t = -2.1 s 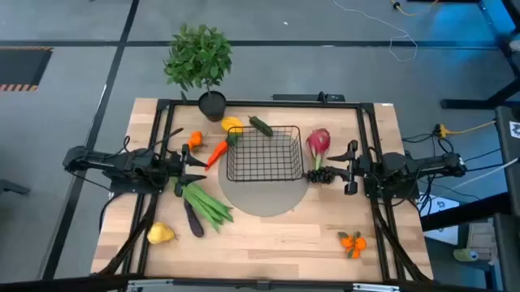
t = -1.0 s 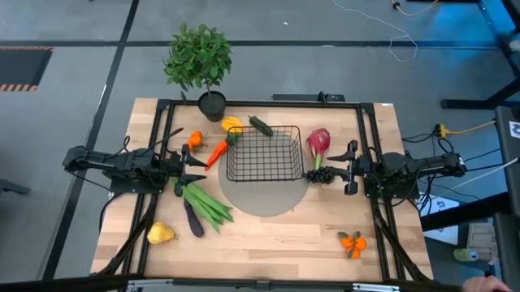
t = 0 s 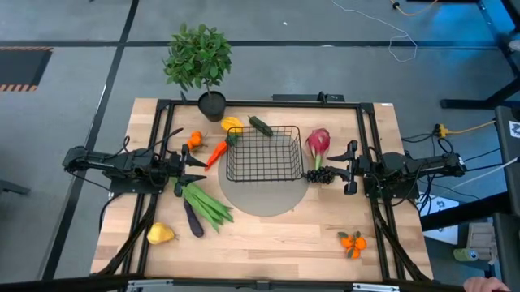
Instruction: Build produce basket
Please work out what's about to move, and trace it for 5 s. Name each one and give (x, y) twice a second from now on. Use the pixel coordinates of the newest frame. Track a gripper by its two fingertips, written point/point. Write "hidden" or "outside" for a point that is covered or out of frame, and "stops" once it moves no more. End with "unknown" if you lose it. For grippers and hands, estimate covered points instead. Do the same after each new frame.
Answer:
robot's left gripper: (208, 166)/(207, 176) (208, 166)/(207, 176) (208, 166)/(207, 177) (208, 166)/(207, 176) (208, 163)/(207, 173) (208, 162)/(208, 173) (208, 161)/(208, 172) (208, 157)/(208, 168) (207, 153)/(208, 163) stops
robot's right gripper: (326, 167)/(327, 159) (326, 167)/(327, 159) (326, 167)/(327, 159) (326, 167)/(327, 159) (326, 167)/(327, 159) (326, 167)/(327, 159) (334, 159)/(335, 150) (352, 122)/(357, 116) (331, 139)/(337, 135) (328, 167)/(332, 162) (323, 175)/(326, 169)

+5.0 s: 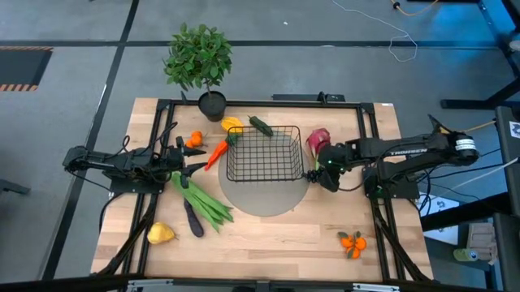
dark grape bunch: (320, 175) (320, 175) (321, 175) (324, 176) hidden (281, 132) (278, 148) (277, 158) stops
robot's right gripper: (323, 175)/(326, 169) (324, 180)/(326, 173) (325, 182)/(328, 175) (331, 182)/(331, 181) (336, 160)/(336, 160) (298, 132)/(298, 131) (282, 129)/(283, 122) (285, 115)/(291, 103) (318, 117)/(327, 108) (331, 142)/(340, 135) (319, 146)/(328, 138)

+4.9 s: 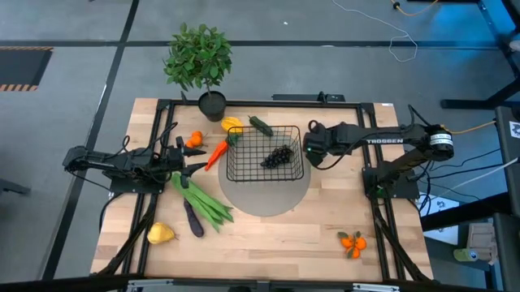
pink dragon fruit: hidden (318, 145) hidden hidden hidden (339, 170) stops
robot's left gripper: (207, 153)/(208, 163) (207, 153)/(208, 163) (207, 153)/(208, 163) (207, 153)/(208, 163) (207, 153)/(208, 163) (207, 153)/(208, 163) (207, 153)/(208, 163) (207, 163)/(206, 173) (203, 144)/(205, 152) (204, 140)/(209, 148) (189, 139)/(197, 145)
robot's right gripper: (320, 145)/(329, 138) (318, 143)/(327, 137) (319, 141)/(326, 136) (323, 138)/(323, 138) (342, 150)/(342, 150) (341, 166)/(342, 166) (342, 164)/(344, 163) (331, 124)/(333, 122) (352, 88)/(354, 88) (339, 87)/(340, 87) (332, 89)/(334, 89)

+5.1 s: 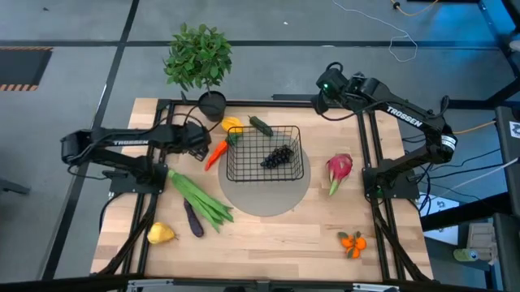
small orange fruit cluster: hidden hidden hidden hidden hidden hidden (243, 127) (246, 136) (250, 144) (253, 152) (253, 152)
robot's left gripper: (187, 139)/(195, 144) (188, 138)/(195, 144) (190, 140)/(198, 148) (187, 141)/(196, 149) (190, 144)/(195, 149) (197, 134)/(203, 139) (244, 130)/(247, 138) (241, 129)/(245, 140) (204, 139)/(211, 149) (197, 151)/(206, 158) (206, 157)/(213, 165)

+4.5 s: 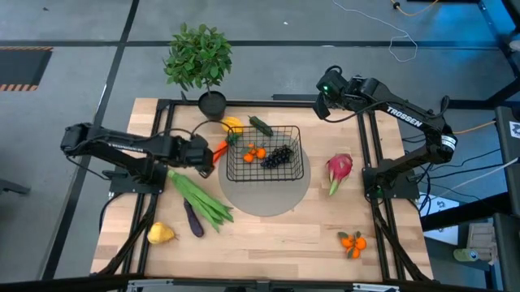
orange carrot: (220, 150) (220, 150) (220, 150) (218, 145) (215, 137) (234, 135) (245, 143) (251, 158) (258, 174) stops
robot's left gripper: (197, 151)/(206, 158) (206, 157)/(213, 165) (205, 161)/(212, 168) (208, 164)/(208, 165) (209, 152)/(210, 152) (224, 142)/(224, 143) (244, 151)/(244, 151) (252, 153)/(253, 159) (236, 152)/(239, 158) (225, 136)/(229, 143) (225, 136)/(229, 143)
robot's right gripper: (333, 96)/(334, 95) (330, 98)/(332, 97) (330, 98)/(332, 97) (331, 98)/(332, 97) (331, 98)/(332, 97) (331, 98)/(332, 97) (331, 98)/(332, 97) (332, 99)/(333, 98) (331, 102)/(332, 101) (336, 150)/(337, 149) (352, 207)/(353, 206)

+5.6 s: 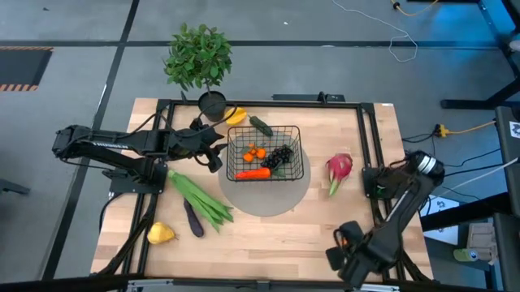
small orange fruit cluster: (353, 244) hidden hidden hidden hidden (306, 186) (285, 147) (256, 155) (243, 163) stops
robot's right gripper: (352, 254)/(354, 254) (350, 252)/(359, 250) (346, 246)/(356, 244) (352, 241)/(361, 241) (352, 242)/(353, 242) (302, 187)/(302, 187) (287, 145)/(287, 145) (255, 152)/(255, 152) (249, 155)/(251, 148) (274, 108)/(278, 101) (273, 59)/(280, 53)

